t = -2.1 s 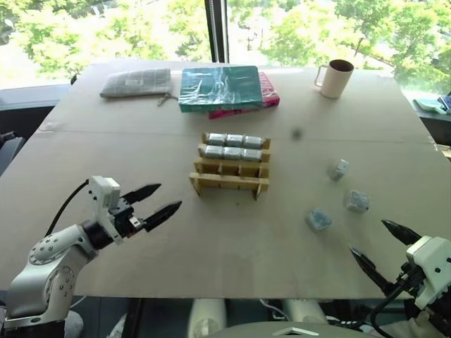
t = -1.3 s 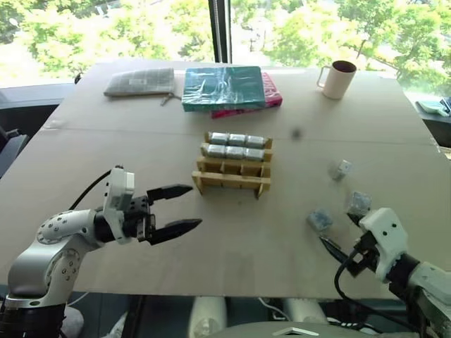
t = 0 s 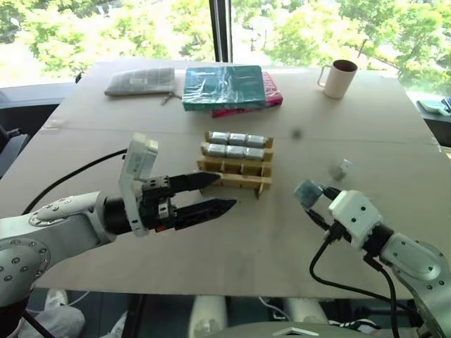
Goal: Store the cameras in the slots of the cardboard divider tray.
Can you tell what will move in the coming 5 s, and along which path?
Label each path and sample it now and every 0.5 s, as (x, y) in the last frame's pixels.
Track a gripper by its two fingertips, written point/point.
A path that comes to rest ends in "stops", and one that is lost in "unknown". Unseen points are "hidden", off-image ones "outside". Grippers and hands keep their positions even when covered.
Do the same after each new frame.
small grey wrapped camera: (308, 194) (285, 174) (274, 172) (266, 178) (260, 181) (258, 187) (253, 189) (258, 183) (262, 179) (266, 176) (261, 167)
left gripper: (221, 177)/(237, 201) (249, 167)/(258, 172) (242, 180)/(249, 185) (241, 184)/(246, 190) (243, 184)/(248, 191) (247, 185)/(252, 193) (262, 174)/(269, 177) (271, 171)/(279, 172) (276, 172)/(286, 173) (270, 175)/(278, 176) (263, 164)/(269, 163)
right gripper: (304, 207)/(318, 186) (280, 187)/(291, 162) (270, 185)/(279, 159) (264, 192)/(271, 165) (259, 195)/(265, 167) (259, 199)/(261, 173) (254, 201)/(259, 174) (258, 195)/(264, 168) (262, 192)/(267, 165) (265, 189)/(269, 164) (268, 184)/(276, 154)

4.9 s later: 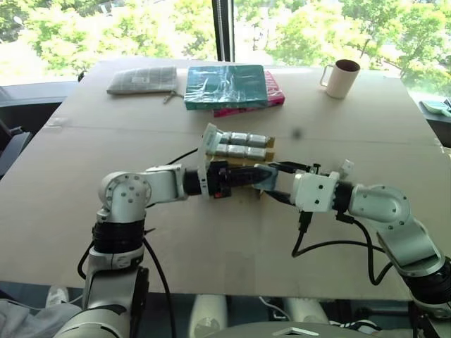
small grey wrapped camera: (265, 177) (254, 117) (245, 91) (224, 134) (217, 158) (214, 163) (213, 164) (218, 163) hidden hidden hidden
small grey wrapped camera: hidden hidden (366, 205) (366, 205) (366, 205) (363, 203) (361, 202) (366, 204) (340, 187) (304, 175) (288, 170)
left gripper: (266, 175)/(273, 174) (254, 114)/(260, 113) (245, 87)/(251, 89) (227, 129)/(232, 137) (221, 152)/(225, 164) (216, 139)/(219, 158) (214, 126)/(216, 157) (228, 158)/(232, 196) (258, 145)/(265, 170) (275, 155)/(284, 165) (278, 164)/(285, 168)
right gripper: (264, 191)/(268, 165) (290, 164)/(314, 130) (312, 166)/(343, 136) (311, 200)/(339, 166) (307, 214)/(335, 180) (312, 214)/(341, 182) (328, 210)/(358, 188) (347, 203)/(373, 196) (329, 197)/(349, 177) (297, 188)/(310, 162) (280, 183)/(292, 156)

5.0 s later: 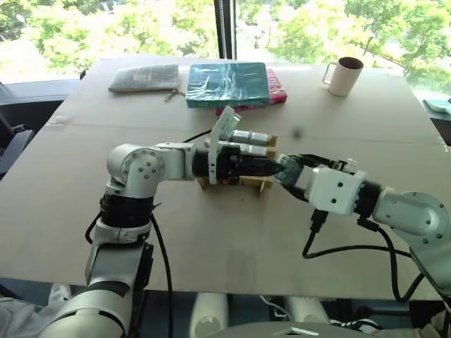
small grey wrapped camera: hidden (220, 162) (218, 160) (219, 160) (220, 160) (219, 160) (214, 161) (210, 161) (214, 161) (210, 161) (204, 162)
small grey wrapped camera: (288, 170) (253, 151) (236, 156) (237, 157) (238, 158) (238, 160) (234, 165) (230, 166) (233, 166) (230, 166) (225, 167)
small silver camera: (347, 168) (348, 170) (352, 170) (352, 170) (352, 170) (352, 170) (352, 170) (346, 168) (350, 168) (354, 164) (264, 156)
left gripper: (278, 164)/(285, 168) (248, 144)/(249, 153) (234, 146)/(233, 156) (236, 147)/(234, 157) (237, 147)/(235, 158) (238, 149)/(235, 160) (237, 158)/(231, 170) (232, 123)/(235, 144) (218, 155)/(229, 183) (212, 163)/(222, 196) (189, 175)/(199, 207)
right gripper: (280, 183)/(292, 156) (304, 186)/(331, 151) (310, 201)/(340, 168) (313, 206)/(342, 173) (315, 212)/(344, 179) (316, 215)/(345, 182) (316, 215)/(345, 182) (319, 195)/(352, 168) (332, 161)/(364, 158) (348, 168)/(362, 160) (254, 163)/(270, 151)

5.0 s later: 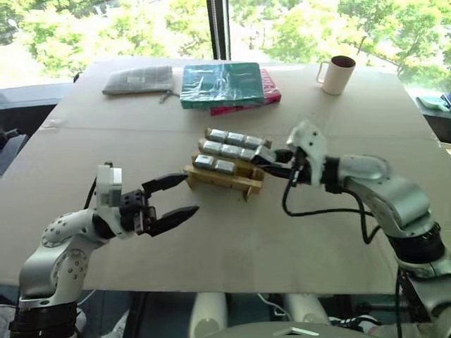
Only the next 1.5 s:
small silver camera: (264, 156) (257, 162) (251, 169) (248, 171)
left gripper: (189, 175)/(199, 207) (185, 178)/(197, 208) (181, 181)/(194, 209) (181, 180)/(195, 208)
right gripper: (254, 163)/(270, 151) (250, 170)/(264, 156) (246, 176)/(258, 162) (244, 189)/(256, 159)

